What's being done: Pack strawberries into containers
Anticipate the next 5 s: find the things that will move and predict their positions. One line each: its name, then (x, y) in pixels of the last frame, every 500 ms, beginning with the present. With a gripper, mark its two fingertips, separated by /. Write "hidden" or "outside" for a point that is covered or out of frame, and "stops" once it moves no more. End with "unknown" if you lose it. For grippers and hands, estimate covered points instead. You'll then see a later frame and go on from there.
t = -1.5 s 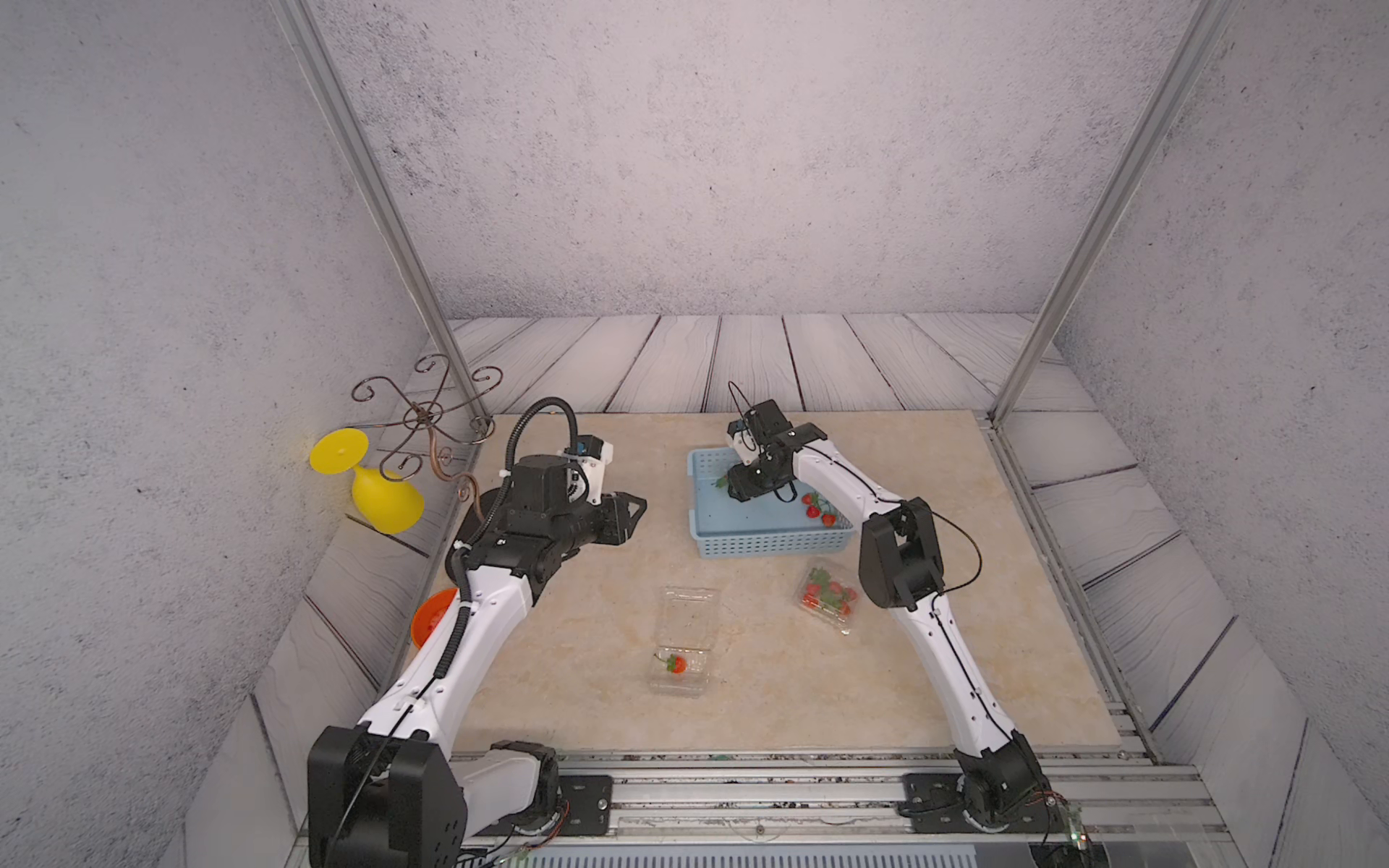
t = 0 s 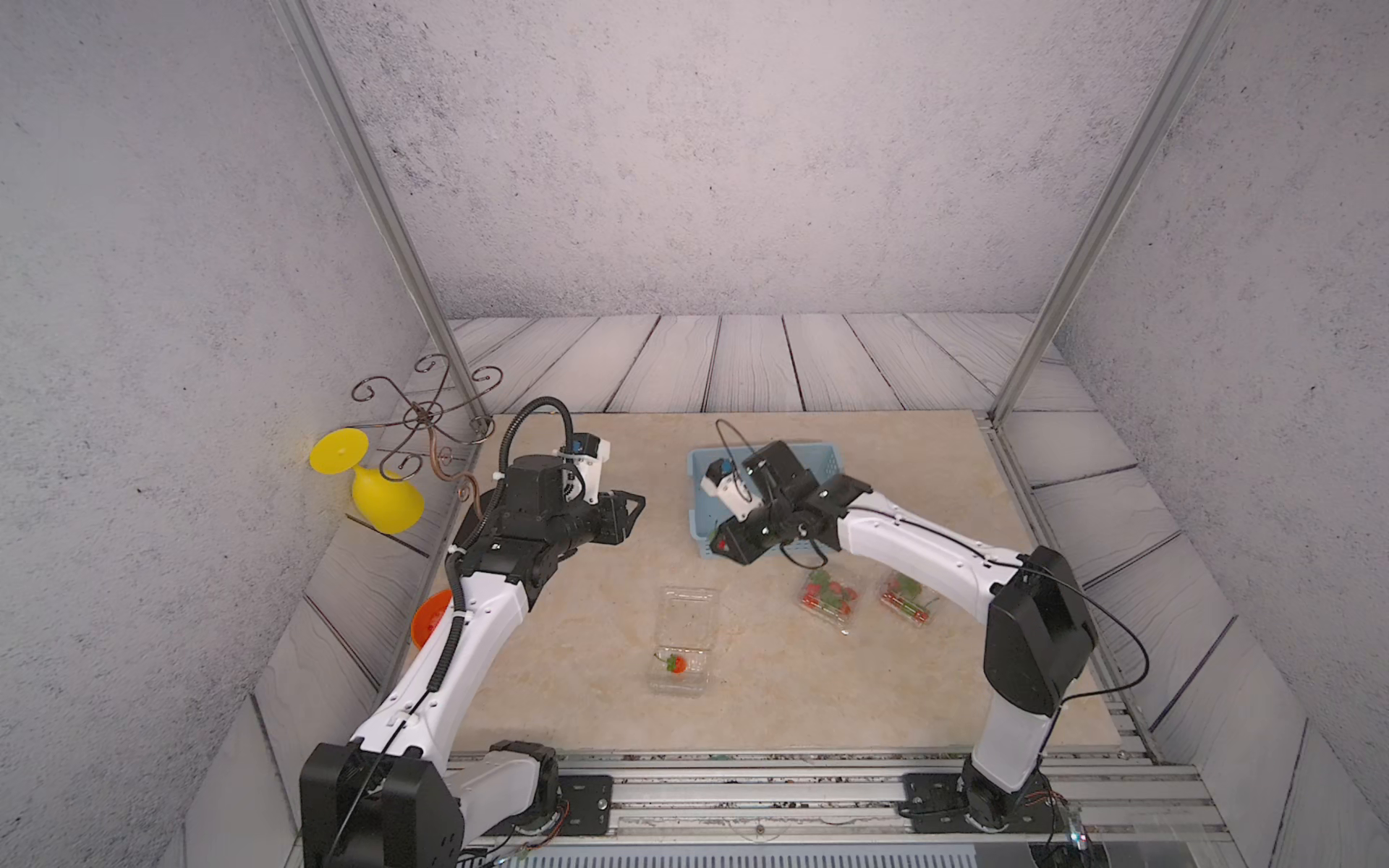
red strawberry: (721, 545) (677, 612) (673, 603) (676, 607) (680, 610) (684, 616) hidden hidden hidden (697, 673) (697, 671)
robot's right gripper: (712, 549)/(723, 541) (678, 664)/(689, 653) (671, 598)/(688, 584) (676, 614)/(690, 600) (672, 616)/(684, 604) (673, 620)/(683, 609) (680, 621)/(685, 616) (693, 619)/(694, 618) (692, 672)/(694, 670) (689, 658)/(705, 639) (731, 478)/(753, 471)

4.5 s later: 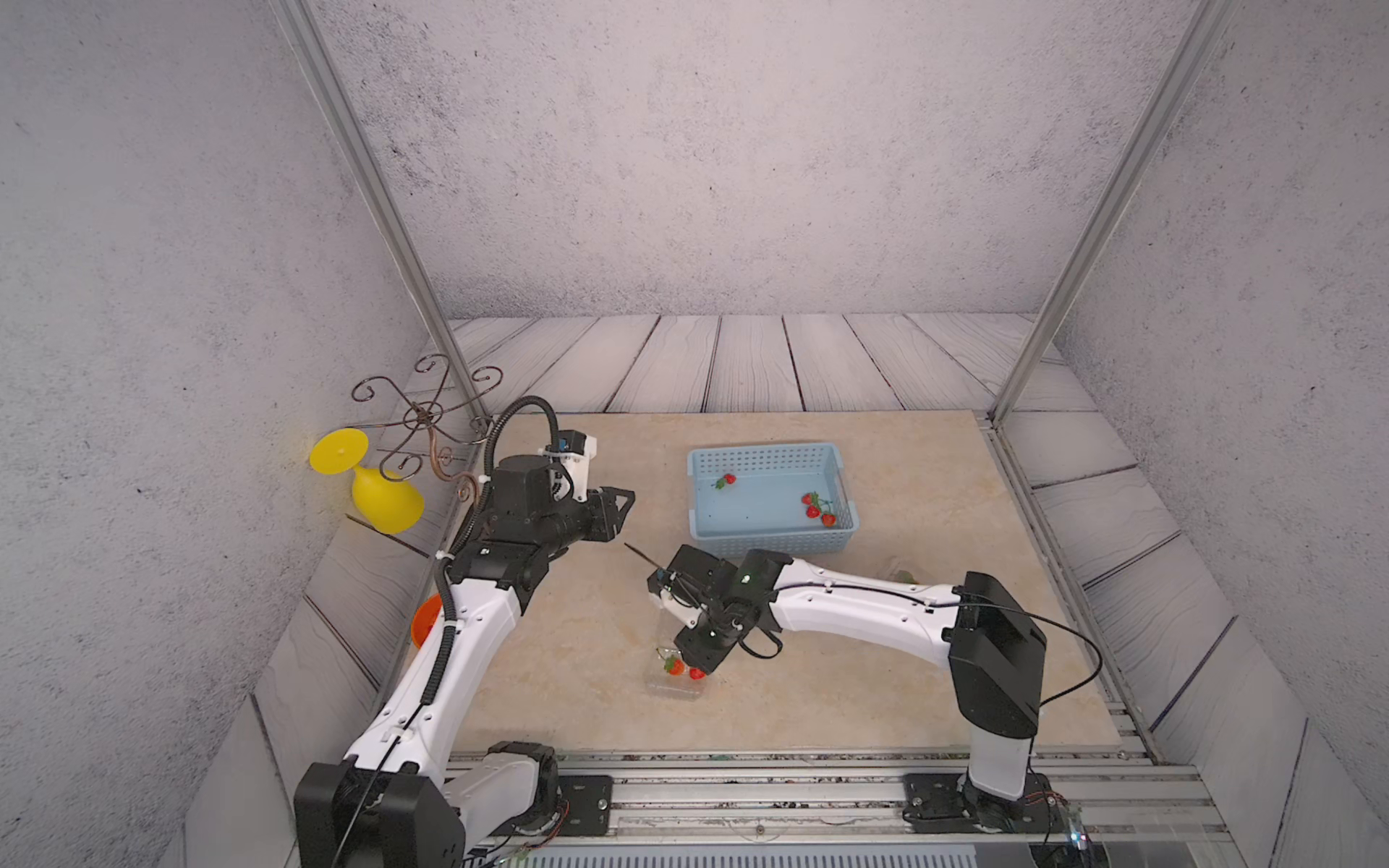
clear plastic clamshell container: (686, 642) (686, 642) (686, 642) (686, 642) (686, 642) (686, 642) (686, 642) (686, 642) (685, 649) (684, 658) (677, 681)
red strawberry: (727, 480) (727, 480) (727, 480) hidden (724, 477) (733, 486) (738, 509) (722, 546) (704, 618) (686, 699) (697, 701)
robot's right gripper: (689, 658)/(705, 639) (731, 478)/(753, 471) (719, 485)/(741, 480) (716, 477)/(737, 476) (721, 476)/(735, 476) (730, 484)/(739, 484) (750, 487)/(758, 486) (736, 525)/(745, 523) (685, 646)/(693, 639) (683, 697)/(691, 688) (695, 698)/(707, 684)

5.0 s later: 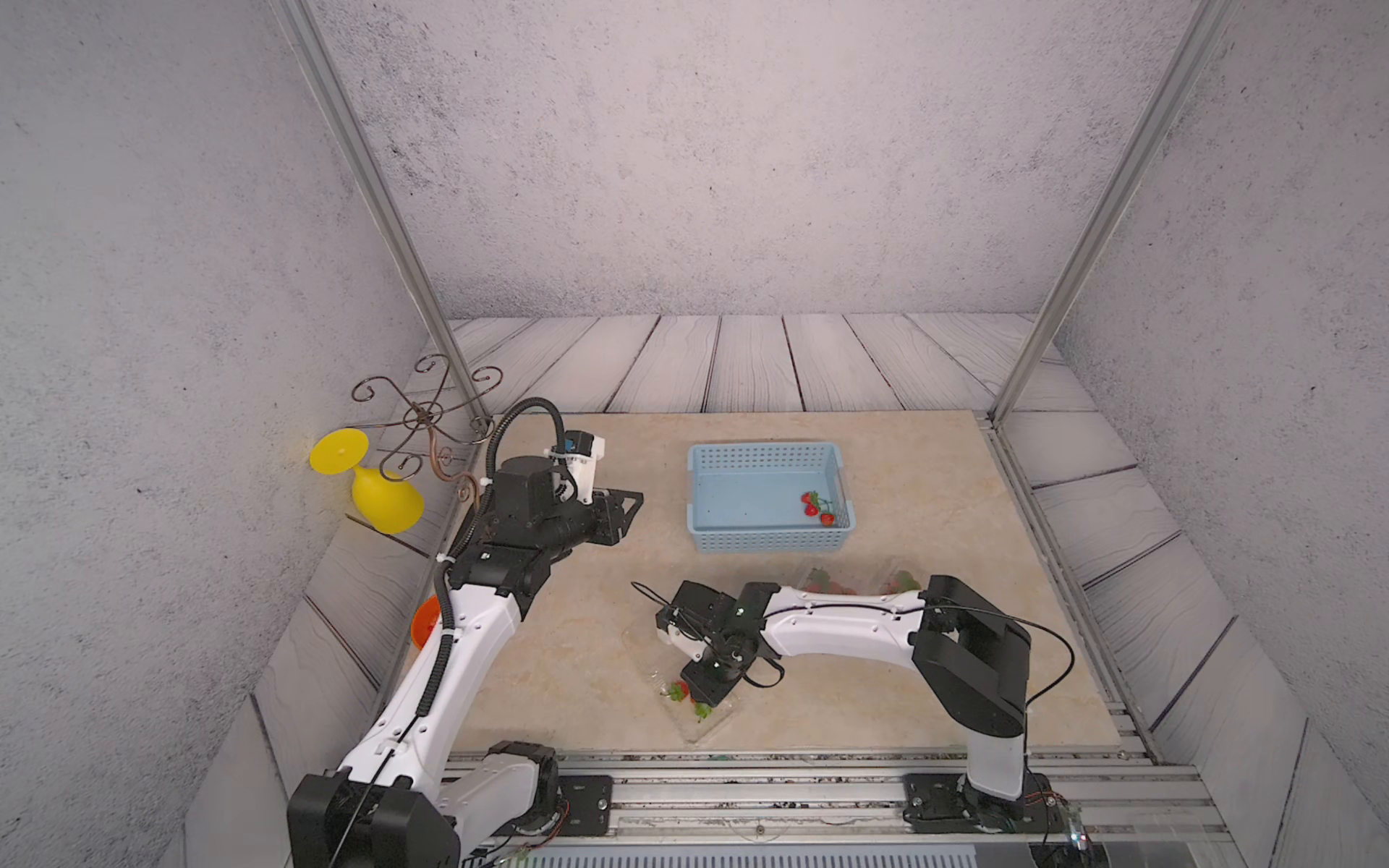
red strawberry: (812, 510) (812, 510) (812, 510) (812, 510) hidden hidden hidden (798, 507) (762, 580) (726, 652) (726, 681)
robot's right gripper: (695, 698)/(707, 684) (704, 681)/(718, 667) (747, 566)/(767, 557) (793, 491)/(816, 486) (798, 511)/(820, 505) (804, 503)/(814, 501) (802, 494)/(813, 492) (791, 507)/(802, 504) (698, 614)/(707, 606) (704, 670)/(713, 662) (714, 685)/(729, 671)

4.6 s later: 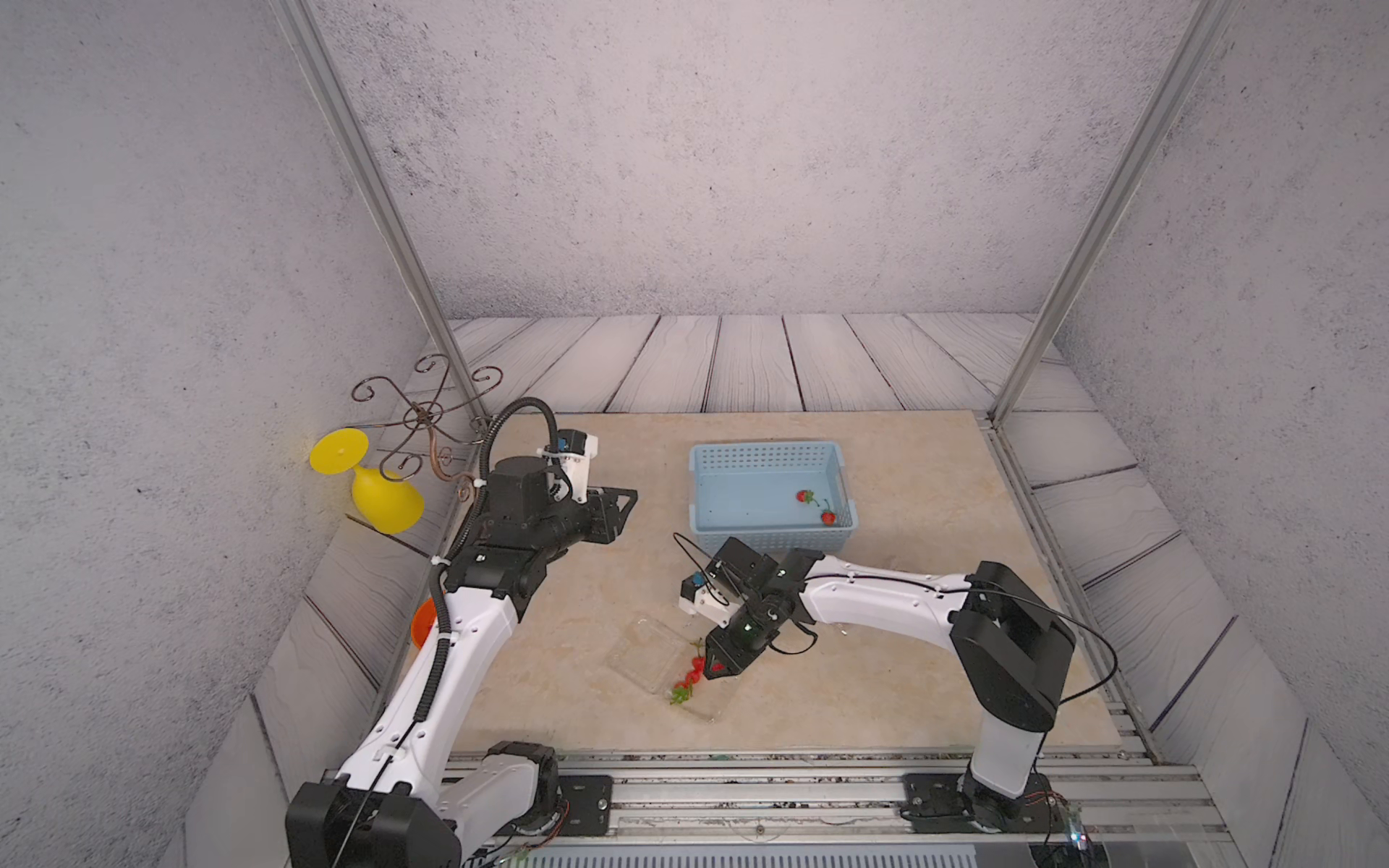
robot's right gripper: (708, 674)/(716, 667) (713, 684)/(730, 670) (724, 596)/(744, 584) (782, 504)/(807, 499) (789, 504)/(815, 498) (792, 503)/(808, 499) (796, 502)/(806, 500) (795, 477)/(805, 475) (711, 597)/(720, 590) (704, 669)/(712, 661) (714, 683)/(726, 672)

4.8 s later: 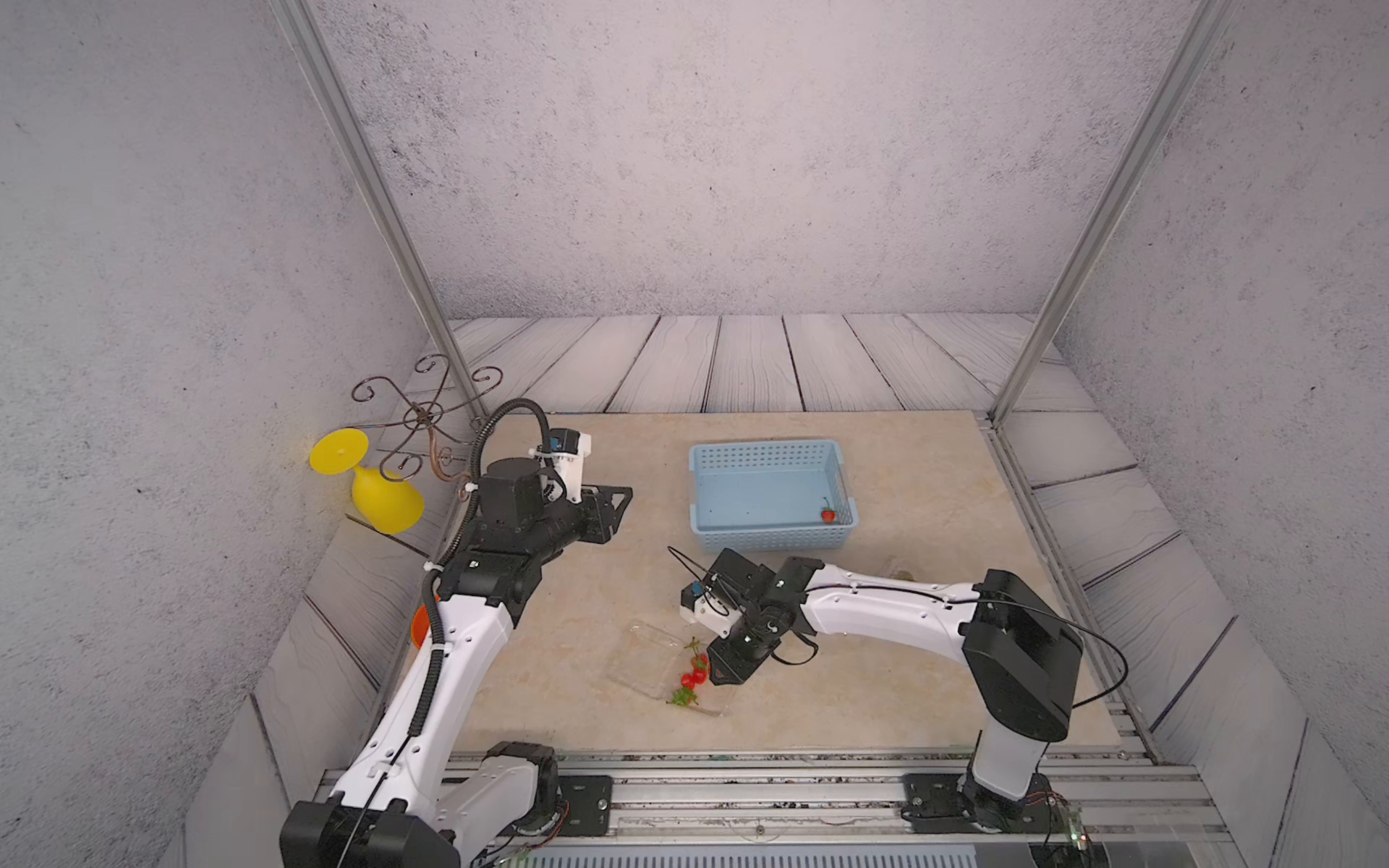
robot's right gripper: (713, 681)/(722, 672) (717, 687)/(733, 672) (744, 579)/(765, 570) (800, 513)/(827, 507) (820, 520)/(848, 513) (823, 521)/(843, 516) (821, 519)/(834, 516) (816, 501)/(828, 499) (770, 532)/(782, 527) (702, 641)/(713, 632) (698, 668)/(709, 658)

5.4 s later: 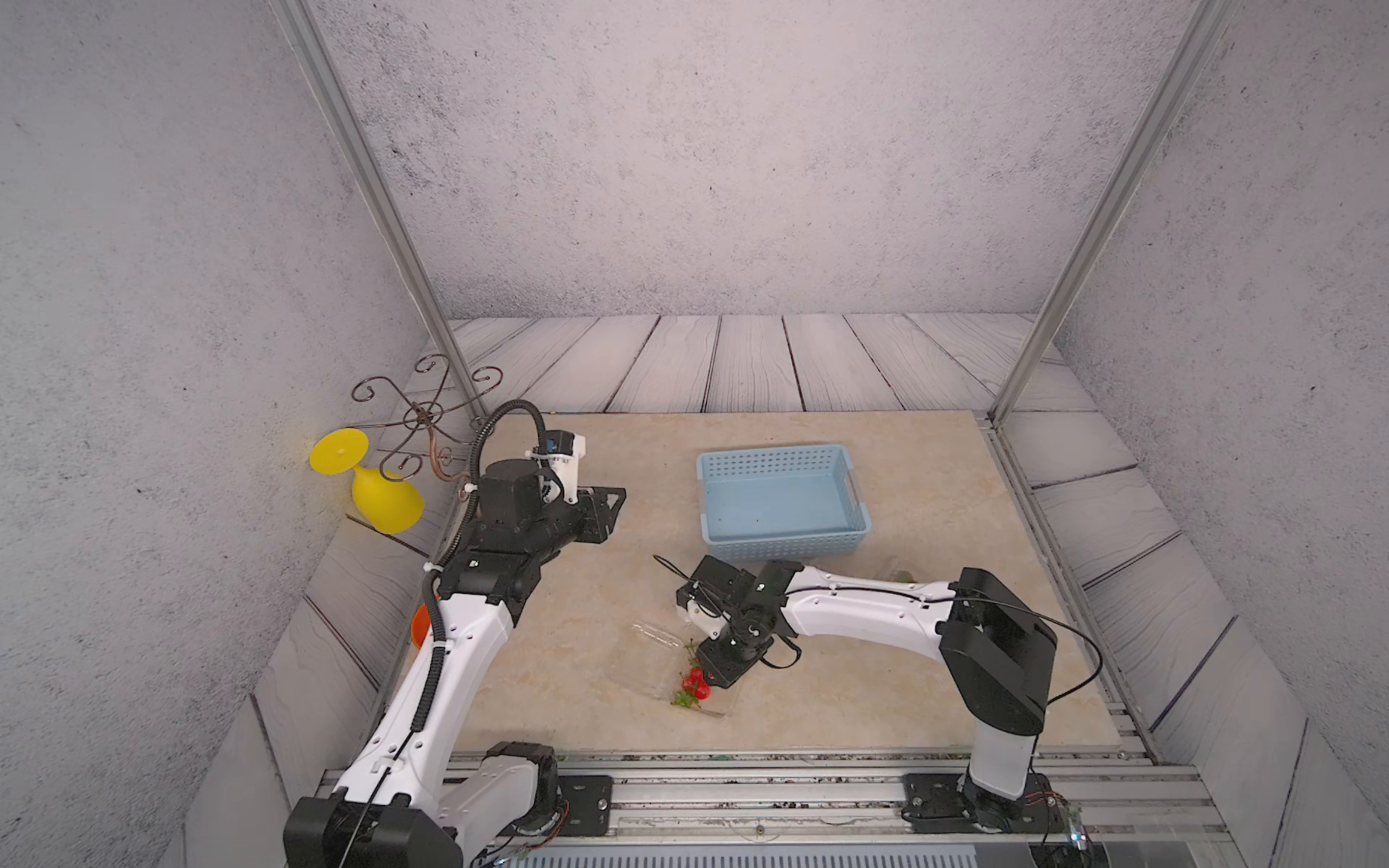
clear plastic clamshell container: (673, 671) (671, 668) (671, 668) (678, 670) (689, 646) (691, 633) (690, 634) (690, 634) (690, 634) (692, 631) (703, 629)
red strawberry: (684, 697) (681, 697) (681, 697) (689, 697) (714, 676) (728, 659) stops
red strawberry: (697, 660) (699, 658) (697, 658) (700, 658) (704, 641) (705, 626) stops
red strawberry: (690, 684) (688, 681) (688, 681) (693, 681) (710, 662) (719, 644) stops
red strawberry: (697, 675) (697, 675) (697, 675) (701, 673) (712, 652) (718, 633) stops
red strawberry: hidden (708, 668) (708, 666) (712, 666) (718, 645) (722, 628) stops
red strawberry: (703, 690) (701, 690) (699, 688) (707, 686) (724, 660) (732, 637) stops
robot's left gripper: (603, 492)/(623, 492) (594, 502)/(614, 501) (587, 523)/(609, 520) (586, 539)/(608, 534) (596, 574)/(615, 567) (602, 579)/(621, 571) (599, 589)/(617, 580) (583, 621)/(600, 609) (601, 631)/(608, 627) (626, 617)/(628, 616) (660, 600)/(662, 599)
robot's right gripper: (707, 682)/(725, 666) (717, 665)/(737, 650) (731, 667)/(751, 656) (742, 668)/(753, 663) (746, 650)/(751, 649) (749, 615)/(755, 613) (755, 613)/(770, 606) (781, 646)/(791, 641) (766, 651)/(776, 647) (756, 649)/(765, 646) (751, 646)/(760, 643)

